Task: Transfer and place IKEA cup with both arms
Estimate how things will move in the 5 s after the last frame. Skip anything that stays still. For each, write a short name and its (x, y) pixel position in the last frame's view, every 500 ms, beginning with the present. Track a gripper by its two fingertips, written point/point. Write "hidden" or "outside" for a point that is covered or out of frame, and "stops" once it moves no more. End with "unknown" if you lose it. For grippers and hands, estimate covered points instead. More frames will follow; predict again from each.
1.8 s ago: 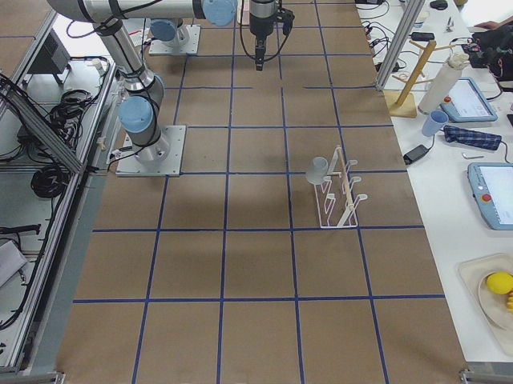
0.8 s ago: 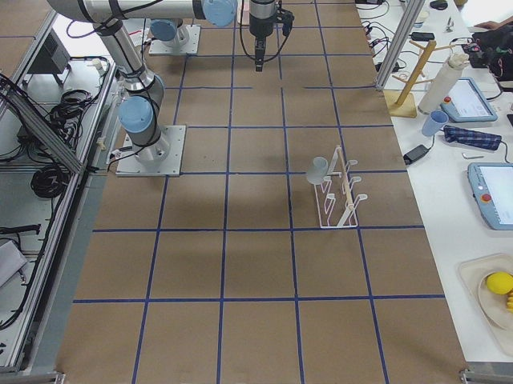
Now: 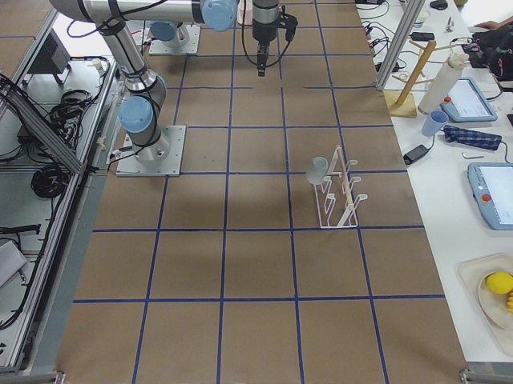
robot's right gripper: (265, 60)/(262, 76) (276, 81)/(274, 100) (293, 111)/(298, 130) (306, 130)/(314, 148) (310, 141)/(320, 159) (311, 149)/(320, 168) (313, 154)/(322, 172) (313, 158)/(323, 176) stops

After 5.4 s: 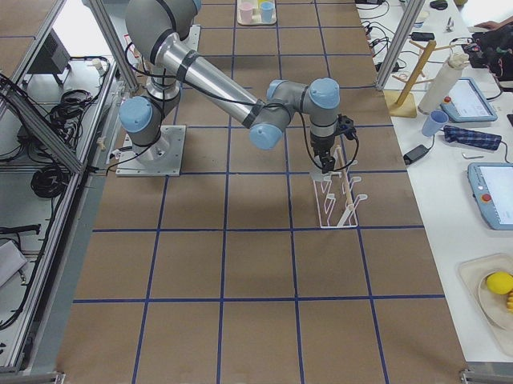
pale grey cup: (320, 166) (318, 158) (311, 130) (304, 100) (295, 65) (287, 38) hidden hidden hidden hidden hidden
robot's right gripper: (318, 160)/(325, 173) (315, 150)/(322, 164) (312, 138)/(320, 151) (305, 100)/(311, 113) (294, 57)/(296, 71) (286, 11)/(284, 28) outside/(282, 0) outside outside outside outside

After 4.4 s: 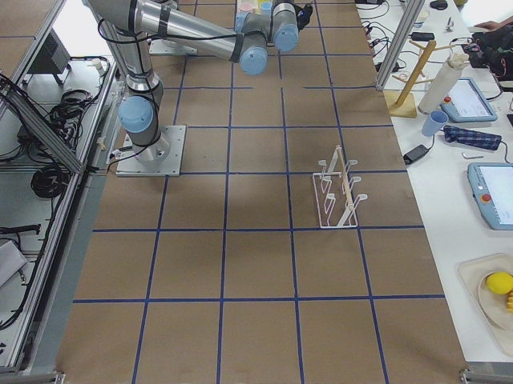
robot's right gripper: outside outside outside outside outside/(288, 4) (304, 4)/(291, 27) (291, 35)/(280, 58) (276, 53)/(267, 70) (267, 55)/(262, 70) (262, 55)/(259, 70) (262, 56)/(260, 72)

